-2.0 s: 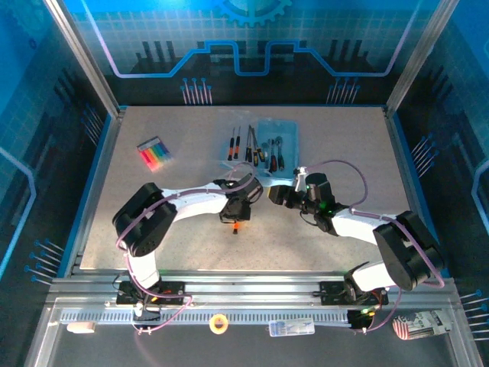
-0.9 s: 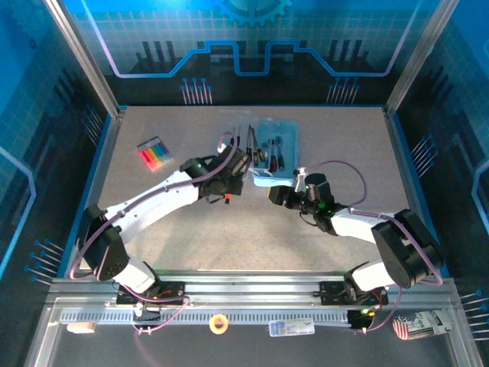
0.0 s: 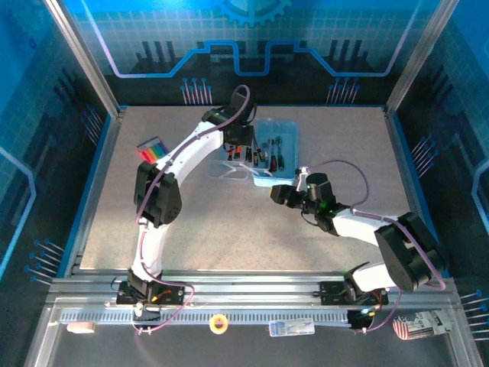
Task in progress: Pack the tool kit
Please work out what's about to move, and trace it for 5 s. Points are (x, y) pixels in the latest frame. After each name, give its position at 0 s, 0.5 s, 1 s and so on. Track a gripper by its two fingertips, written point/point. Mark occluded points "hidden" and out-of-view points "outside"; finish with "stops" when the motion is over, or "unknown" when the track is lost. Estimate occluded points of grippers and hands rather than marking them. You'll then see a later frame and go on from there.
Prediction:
blue toolbox with clear lid: (255, 149) (255, 149) (255, 149) (255, 149) (255, 149) (255, 149) (255, 149) (256, 147) (254, 147) (250, 150) (245, 153)
robot's left gripper: (240, 139)/(241, 139) (240, 140)/(245, 141) (233, 138)/(243, 139) (180, 159)/(189, 155) (196, 166)/(201, 163) (203, 165)/(207, 162) (207, 167)/(209, 165) (208, 165)/(210, 165) (208, 166)/(208, 166) (202, 169)/(202, 169) (199, 167)/(199, 167)
robot's right gripper: (272, 189)/(284, 191) (272, 189)/(284, 191) (272, 189)/(284, 191) (282, 182)/(295, 183) (304, 174)/(316, 178) (297, 171)/(308, 176) (296, 162)/(304, 168) (298, 161)/(306, 167) (298, 162)/(306, 168) (300, 161)/(308, 167) (298, 165)/(306, 171)

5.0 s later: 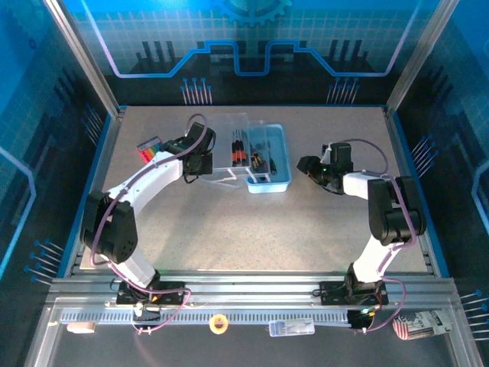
small orange and black screwdriver: (242, 150) (242, 152) (245, 157) hidden hidden (254, 163) (254, 163) (253, 163) (250, 162) (246, 162) (243, 161)
blue toolbox with clear lid: (245, 153) (241, 157) (241, 159) (245, 159) (249, 162) (250, 163) (250, 164) (249, 163) (245, 163) (240, 162) (237, 161)
robot's left gripper: (199, 167)/(199, 167) (197, 161)/(197, 161) (206, 157)/(206, 157) (235, 158)/(236, 158) (259, 167)/(259, 167) (215, 140)/(242, 143) (221, 148)/(248, 149) (226, 155)/(250, 156) (226, 156)/(244, 156) (218, 158)/(236, 156) (216, 158)/(232, 155)
robot's right gripper: (299, 165)/(306, 171) (284, 171)/(292, 176) (273, 177)/(281, 181) (273, 177)/(281, 181) (277, 178)/(284, 183) (282, 173)/(291, 178) (283, 175)/(293, 179) (284, 176)/(294, 181) (282, 175)/(293, 179) (274, 170)/(284, 176) (268, 163)/(276, 170)

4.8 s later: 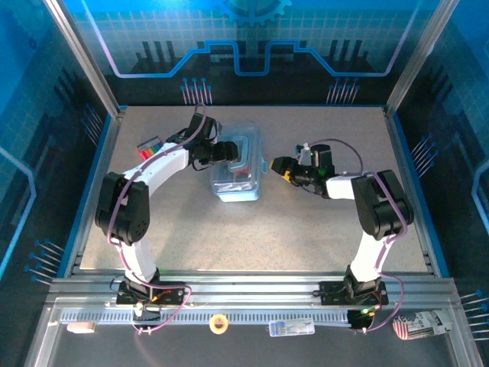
robot's right gripper: (270, 166)/(279, 173) (263, 160)/(270, 168) (261, 160)/(267, 168) (260, 159)/(266, 167) (260, 159)/(266, 166) (261, 160)/(267, 167) (259, 159)/(263, 168) (261, 159)/(264, 167) (264, 157)/(268, 165) (262, 154)/(267, 161) (259, 150)/(264, 155)

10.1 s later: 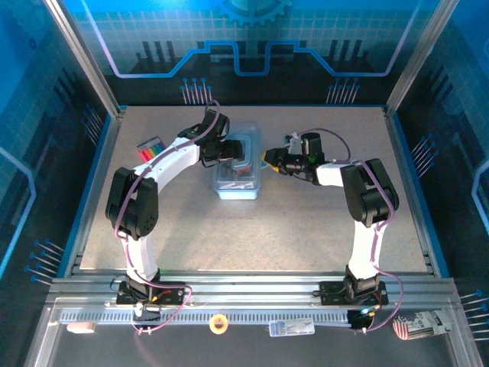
robot's right gripper: (262, 158)/(267, 163) (262, 152)/(267, 156) (260, 151)/(264, 155) (277, 143)/(281, 147) (268, 161)/(271, 165) (261, 155)/(263, 160) (259, 154)/(261, 160) (257, 153)/(259, 159) (255, 156)/(258, 163) (255, 149)/(257, 156) (261, 146)/(264, 153)

